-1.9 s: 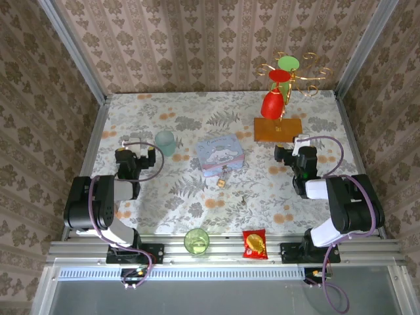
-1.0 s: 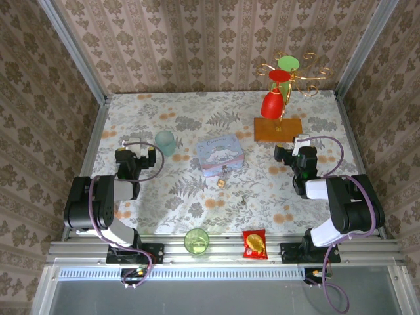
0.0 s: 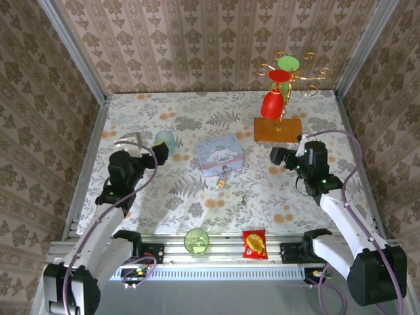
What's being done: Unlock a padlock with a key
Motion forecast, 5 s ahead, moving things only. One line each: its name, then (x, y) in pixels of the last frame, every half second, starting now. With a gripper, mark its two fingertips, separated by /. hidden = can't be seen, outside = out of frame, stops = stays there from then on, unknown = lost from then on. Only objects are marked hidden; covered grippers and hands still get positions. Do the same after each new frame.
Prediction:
small metal key: (243, 200) hidden hidden hidden hidden hidden (233, 200) hidden (235, 182) (221, 170) (214, 166)
robot's left gripper: (142, 143)/(163, 140) (188, 171)/(207, 175) (200, 182)/(218, 185) (200, 182)/(219, 186) (212, 181)/(226, 188) (231, 182)/(238, 186) (237, 187)/(241, 190) (241, 193)/(241, 193) (236, 179)/(236, 180) (214, 163)/(214, 163) (210, 158)/(210, 158)
robot's right gripper: (276, 149)/(299, 152) (246, 194)/(263, 192) (242, 202)/(251, 200) (242, 201)/(242, 201) (249, 194)/(249, 194) (239, 199)/(240, 199) (236, 200)/(236, 200) (235, 200)/(235, 200) (231, 196)/(240, 186) (226, 171)/(229, 162) (212, 168)/(212, 161)

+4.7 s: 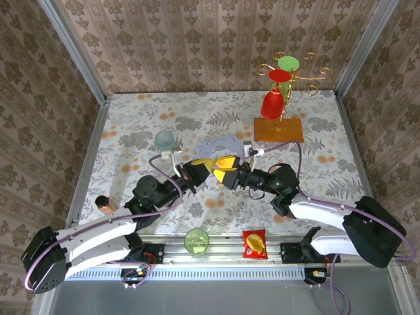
small metal key: (215, 165) (213, 166) (211, 166) (210, 167) (213, 166) (235, 171) (249, 180) (251, 183) (251, 187) (247, 187) (240, 185)
robot's left gripper: (212, 160)/(212, 160) (209, 157)/(209, 157) (209, 155)/(209, 155) (209, 155)/(209, 155) (206, 154)/(211, 158) (204, 161)/(219, 163) (215, 178)/(231, 180) (217, 177)/(231, 179) (223, 178)/(230, 178) (226, 180)/(230, 180) (228, 179)/(229, 179)
robot's right gripper: (215, 169)/(217, 159) (212, 168)/(212, 163) (209, 169)/(208, 165) (209, 166)/(209, 166) (214, 168)/(214, 168) (235, 173)/(236, 173) (251, 183)/(252, 183) (253, 186)/(253, 186) (253, 189)/(254, 189) (249, 190)/(250, 190) (240, 188)/(240, 188)

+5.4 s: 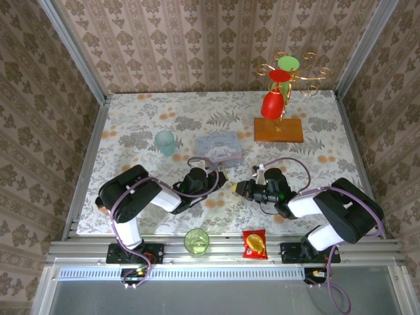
small metal key: (232, 184) (230, 182) (229, 180) (228, 177) (229, 176) (229, 175) (229, 174) (230, 174) stops
brass padlock: (222, 173) (223, 168) (223, 168) (223, 167) (224, 166) (223, 165) (223, 165) (224, 164) (225, 163) stops
robot's left gripper: (226, 176)/(227, 175) (226, 171)/(226, 170) (226, 170)/(226, 169) (226, 169)/(227, 168) (226, 169)/(227, 168) (226, 167)/(227, 166) (226, 167)/(227, 166) (227, 167)/(228, 166) (229, 165)/(229, 164) stops
robot's right gripper: (234, 187)/(234, 187) (232, 185)/(232, 185) (231, 182)/(231, 182) (229, 179)/(230, 179) (230, 179)/(230, 179) (230, 176)/(230, 177) (230, 177)/(230, 177) (232, 176)/(232, 176) (232, 175)/(232, 175) stops

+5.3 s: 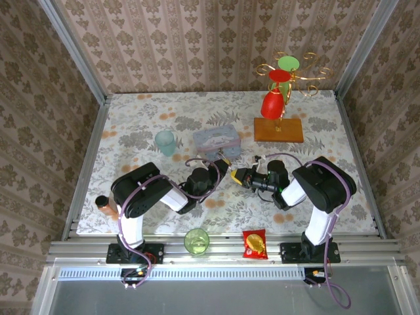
small metal key: (232, 171) (233, 172) (234, 173) (239, 173) (244, 178) (240, 184) hidden (234, 192) hidden hidden (241, 203)
brass padlock: (226, 159) (227, 161) (229, 162) (233, 166) (230, 171) (228, 175) stops
light blue cartoon tin box: (217, 144) (218, 144) (220, 145) (224, 148) stops
robot's left gripper: (229, 162)/(230, 161) (230, 163)/(231, 162) (233, 165)/(234, 164) (236, 169)/(236, 168) (229, 176)/(233, 173) (217, 169)/(227, 168) (231, 174)/(237, 180) (219, 181)/(222, 183) (213, 185)/(216, 187) stops
robot's right gripper: (231, 173)/(231, 173) (233, 173)/(233, 173) (233, 175)/(233, 176) (237, 175)/(237, 175) (245, 182)/(245, 182) (244, 180)/(244, 180) (228, 191)/(228, 191) (231, 188)/(231, 188) (245, 211)/(245, 211) (242, 210)/(247, 209) (246, 201)/(254, 198)

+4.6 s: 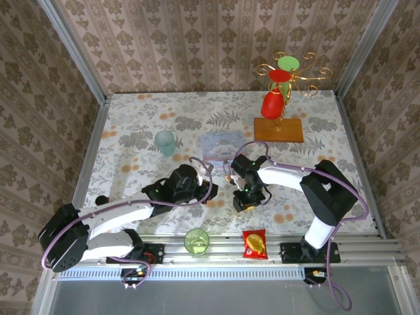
robot's left gripper: (215, 184)/(219, 186) (214, 184)/(219, 186) (214, 184)/(219, 186) (214, 184)/(219, 186) (212, 182)/(217, 184) (210, 182)/(215, 184) stops
robot's right gripper: (241, 211)/(247, 208) (246, 198)/(255, 195) (240, 205)/(249, 203) (228, 201)/(238, 198) (226, 191)/(235, 188) (220, 191)/(228, 189) (220, 203)/(228, 199) (227, 201)/(235, 199) (230, 205)/(240, 203) (229, 202)/(234, 200) (228, 202)/(233, 199)

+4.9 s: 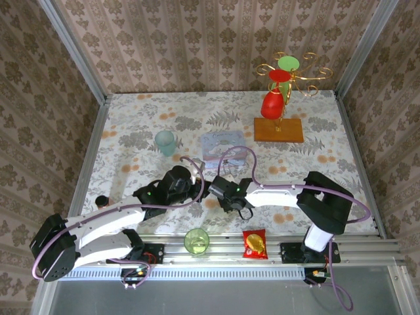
small metal key: hidden hidden hidden hidden (222, 176) (211, 172) (206, 173) (205, 176) (207, 177) (206, 169) (212, 163)
robot's left gripper: (206, 181)/(212, 183) (208, 181)/(214, 183) (208, 181)/(214, 183) (213, 182)/(218, 183) (211, 183)/(218, 180) (209, 177)/(207, 165) (215, 177)/(208, 162) (209, 171)/(205, 164) (208, 170)/(206, 167) (203, 168)/(203, 167) (210, 160)/(210, 160)
robot's right gripper: (228, 201)/(233, 199) (228, 201)/(233, 199) (230, 201)/(231, 201) (237, 202)/(238, 202) (230, 186)/(231, 185) (212, 167)/(212, 166) (208, 169)/(208, 169) (207, 175)/(207, 174) (209, 175)/(209, 175) (210, 177)/(220, 170) (220, 170)/(223, 163)

